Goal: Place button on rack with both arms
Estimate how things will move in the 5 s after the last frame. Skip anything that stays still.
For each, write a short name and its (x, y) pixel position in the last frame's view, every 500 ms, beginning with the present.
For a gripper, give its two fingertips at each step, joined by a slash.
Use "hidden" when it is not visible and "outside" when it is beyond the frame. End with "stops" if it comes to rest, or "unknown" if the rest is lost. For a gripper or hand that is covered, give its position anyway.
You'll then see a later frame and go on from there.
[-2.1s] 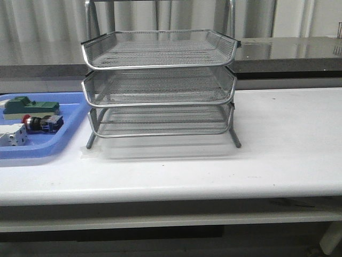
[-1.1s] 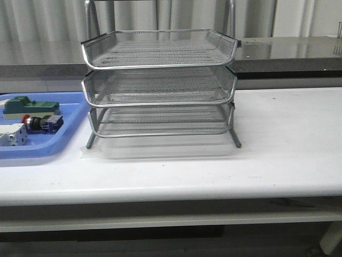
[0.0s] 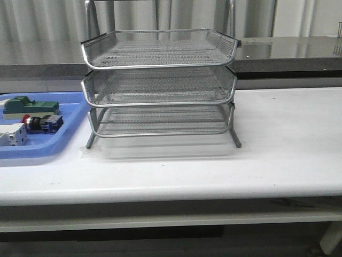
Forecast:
silver wire mesh tray: (159, 87) (159, 87) (159, 87) (159, 87) (159, 87) (159, 86) (159, 95) (160, 107) (159, 110) stops
robot's right gripper: outside (323, 21)/outside (255, 68)/(276, 92) (213, 84)/(232, 105) (212, 93)/(224, 108) (214, 96)/(218, 102) (217, 114)/(221, 120) (234, 141)/(239, 149) (237, 145)/(254, 164) (244, 115)/(272, 140) (287, 97)/(322, 116)

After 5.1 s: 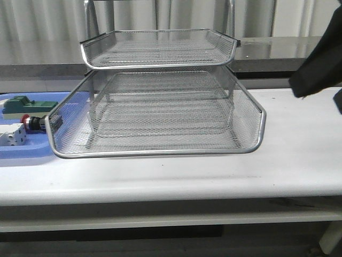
robot's right gripper: (302, 87)/(339, 104) outside outside outside outside outside outside outside outside stops

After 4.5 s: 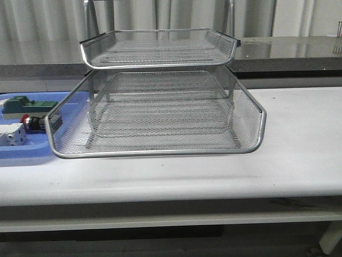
red-capped push button switch: (43, 124) (43, 124) (43, 124) (43, 124) (43, 124) (43, 124) (40, 121) (36, 114) (26, 78) (14, 31) (36, 18)
robot's left gripper: outside outside (4, 63)/(14, 83) (26, 82)/(33, 101) (37, 100)/(43, 119) (41, 103)/(47, 123) (44, 110)/(47, 120) (40, 101)/(43, 109) (24, 63)/(31, 68) (4, 12)/(13, 16) outside

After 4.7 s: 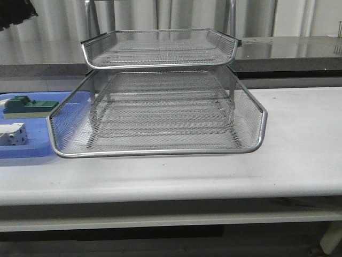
red-capped push button switch: (12, 16) (52, 19) (115, 73) (143, 101) (149, 111) (151, 115) stops
robot's left gripper: outside outside (139, 47)/(147, 51) (155, 85)/(163, 91) (153, 83)/(165, 92) (153, 72)/(166, 80) (111, 17)/(127, 18) outside outside outside outside

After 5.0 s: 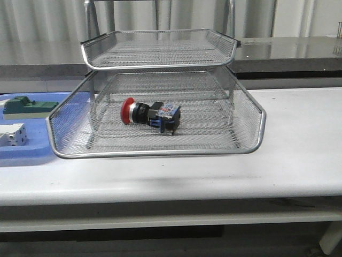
red-capped push button switch: (151, 115) (151, 115) (151, 115) (151, 115) (151, 115) (151, 115) (151, 115) (151, 115) (151, 114) (152, 106) (154, 92)
silver wire mesh tray: (157, 111) (157, 111) (157, 111) (157, 111) (157, 111) (157, 111) (157, 111) (157, 111) (157, 111) (158, 104) (159, 94)
robot's right gripper: outside outside outside outside outside outside (246, 144)/(246, 144) (191, 215)/(191, 215) (176, 198)/(176, 198) (164, 168)/(164, 168) (192, 123)/(192, 123)

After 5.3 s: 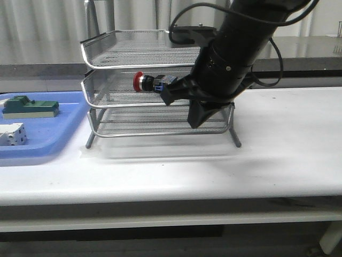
robot's right gripper: (193, 122)/(193, 122) (189, 112)/(189, 112) (197, 105)/(197, 105) (236, 65)/(236, 65) outside outside outside outside outside outside outside

